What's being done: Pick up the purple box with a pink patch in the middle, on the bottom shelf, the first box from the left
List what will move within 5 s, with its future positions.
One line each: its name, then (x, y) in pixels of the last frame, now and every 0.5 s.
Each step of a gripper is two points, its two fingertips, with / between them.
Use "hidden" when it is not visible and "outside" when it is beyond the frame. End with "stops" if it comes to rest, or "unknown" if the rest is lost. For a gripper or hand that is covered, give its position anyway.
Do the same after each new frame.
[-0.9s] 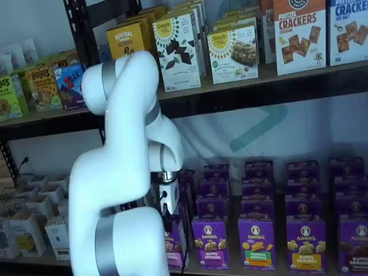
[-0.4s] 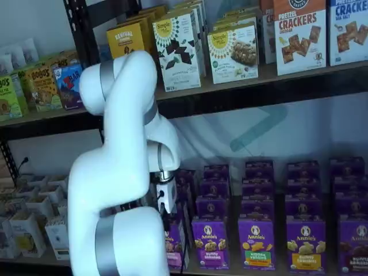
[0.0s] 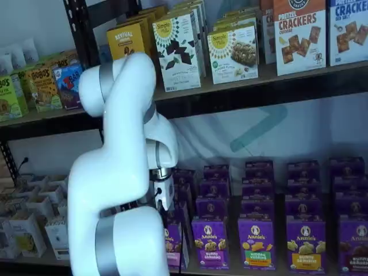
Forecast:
purple box with pink patch: (168, 241) (168, 241) (168, 241) (168, 241) (168, 241) (168, 241) (168, 242) (168, 243) (169, 244) (170, 247) (171, 250)
gripper: (165, 225)/(171, 209) (164, 227)/(170, 211) (166, 229)/(172, 214) (167, 233)/(174, 218) (169, 236)/(175, 221) (169, 239)/(175, 224) (171, 239)/(175, 227) (171, 239)/(175, 229) (172, 238)/(175, 231) (172, 239)/(175, 232) (171, 241)/(174, 233)

